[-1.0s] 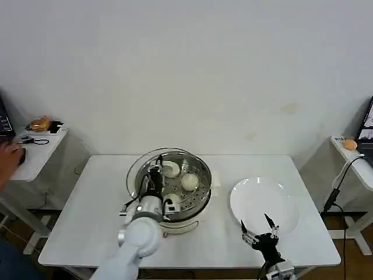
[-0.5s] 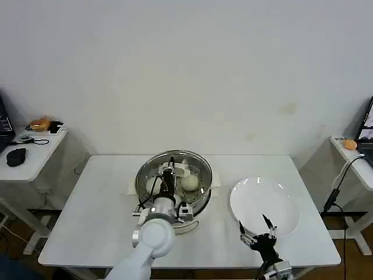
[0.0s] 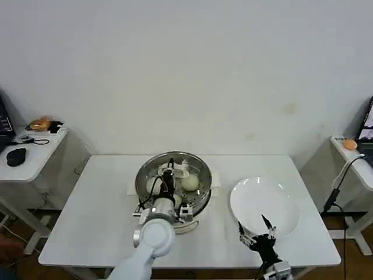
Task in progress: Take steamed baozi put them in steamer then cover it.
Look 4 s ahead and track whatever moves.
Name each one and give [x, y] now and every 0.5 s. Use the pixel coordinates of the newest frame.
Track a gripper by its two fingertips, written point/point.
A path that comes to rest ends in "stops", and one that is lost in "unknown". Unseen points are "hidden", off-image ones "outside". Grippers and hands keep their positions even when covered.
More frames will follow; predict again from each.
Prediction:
robot's left gripper: [176, 162]/[176, 162] [176, 163]/[176, 163] [175, 156]/[177, 171] [168, 158]/[172, 173] [155, 162]/[166, 178] [105, 184]/[130, 191] [81, 213]/[107, 212] [81, 223]/[106, 222] [86, 226]/[111, 225]
robot's right gripper: [240, 219]/[260, 214] [240, 220]/[260, 214] [238, 220]/[258, 215] [238, 221]/[258, 216] [239, 223]/[259, 218] [241, 225]/[262, 219] [239, 227]/[259, 220] [234, 227]/[254, 221] [232, 230]/[251, 223]

